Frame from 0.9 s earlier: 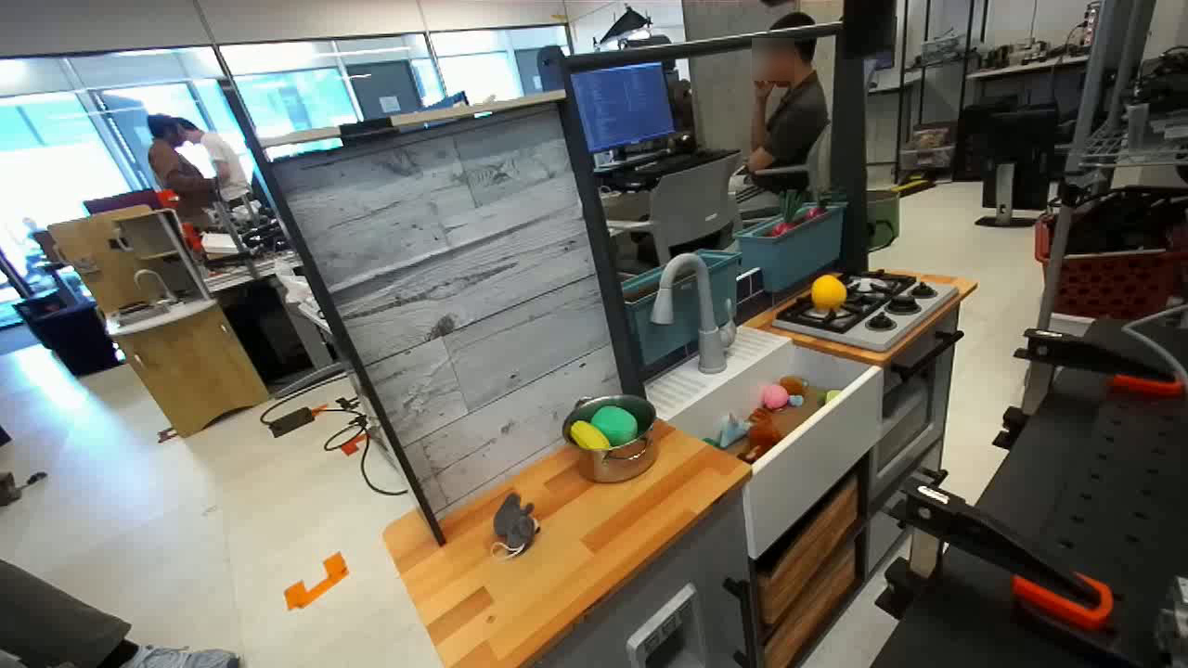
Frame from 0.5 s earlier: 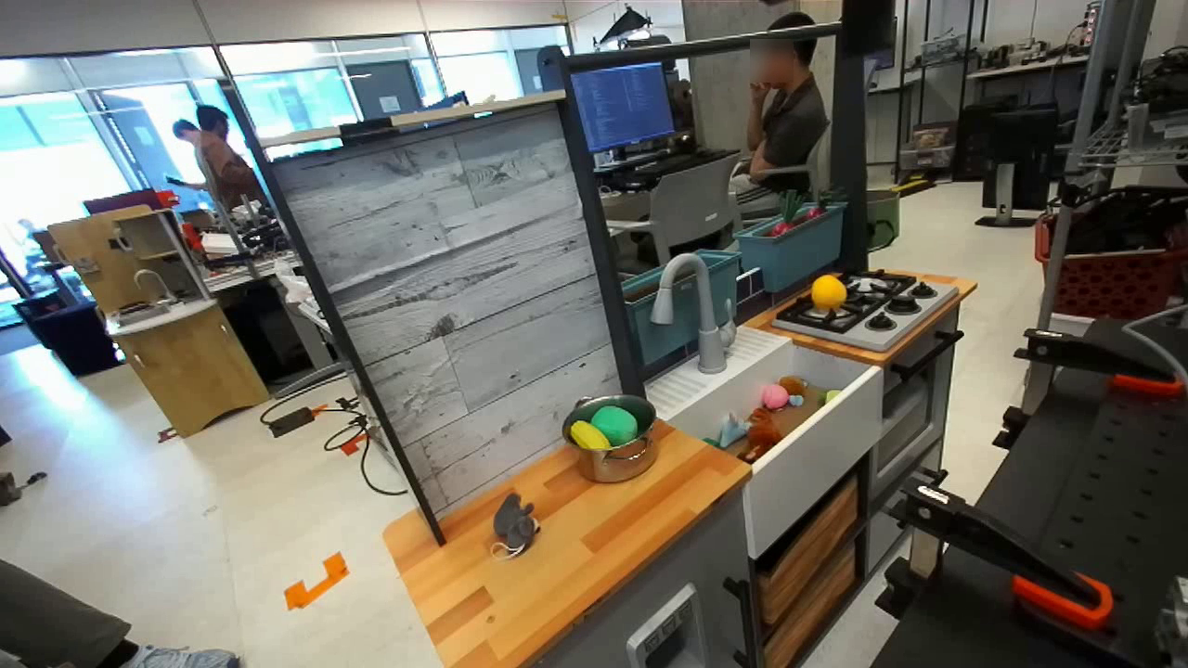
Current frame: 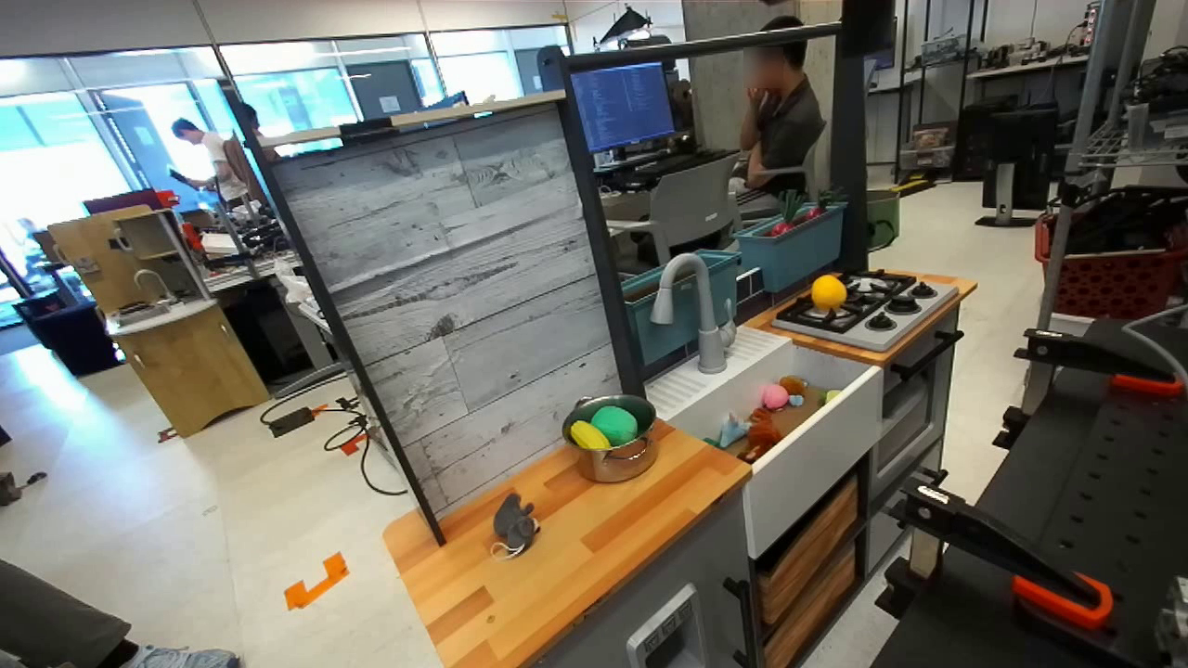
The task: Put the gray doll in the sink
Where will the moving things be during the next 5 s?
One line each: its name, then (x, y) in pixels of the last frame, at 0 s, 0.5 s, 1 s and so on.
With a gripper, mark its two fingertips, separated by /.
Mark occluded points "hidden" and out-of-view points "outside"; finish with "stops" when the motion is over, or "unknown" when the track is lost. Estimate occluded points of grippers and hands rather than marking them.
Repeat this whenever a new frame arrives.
gray plush doll: (514, 525) (514, 525) (514, 525) (514, 525) (514, 525) (514, 525) (514, 525) (515, 525) (531, 529) (544, 523) (534, 485)
gripper: (866, 50)/outside (846, 74)/(779, 33) (741, 299)/(674, 325) (634, 421)/(557, 456) (573, 513)/(493, 554) (521, 536)/(443, 582) (514, 503)/(446, 548) (553, 469)/(495, 518) (582, 512)/(546, 544) (576, 532)/(571, 536) (542, 492)/(538, 495)

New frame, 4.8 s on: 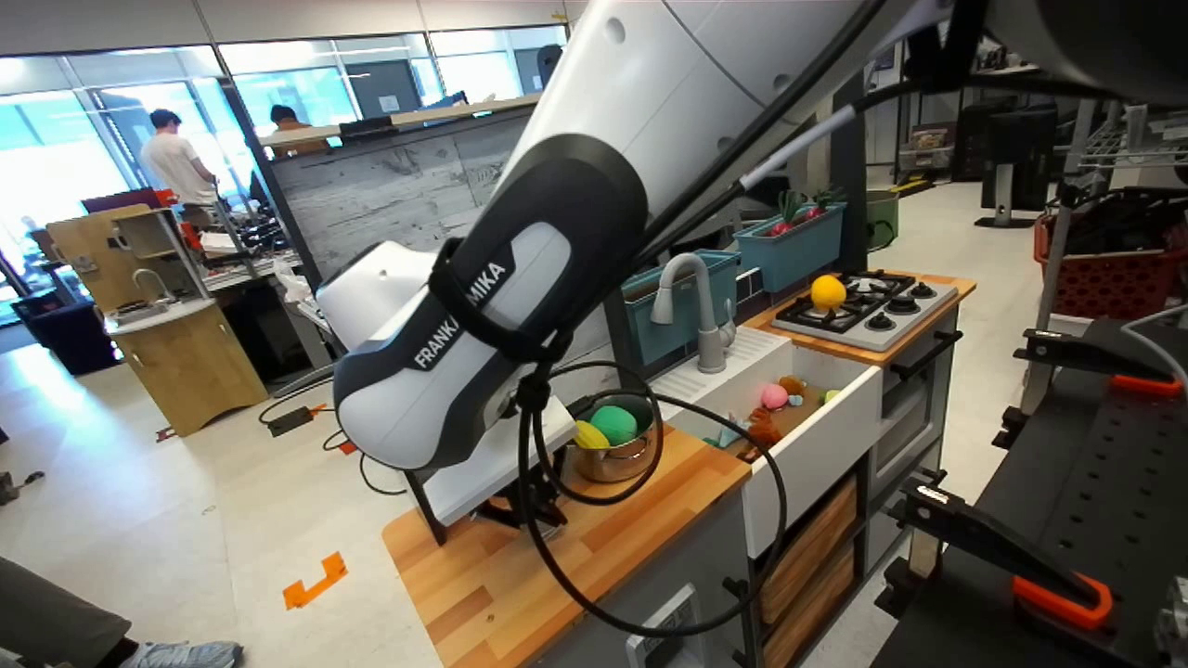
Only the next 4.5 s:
gray plush doll: (542, 510) (522, 447) (559, 434) (604, 422) (691, 425) (790, 432) (771, 418) (746, 407) (740, 443) (735, 443)
gripper: (562, 519)/(557, 522) (532, 450)/(527, 453) (575, 450)/(571, 453) (612, 422)/(608, 425) (714, 445)/(709, 449) (811, 445)/(806, 447) (821, 426)/(817, 427) (752, 413)/(747, 413) (748, 438)/(717, 439) (750, 439)/(716, 441)

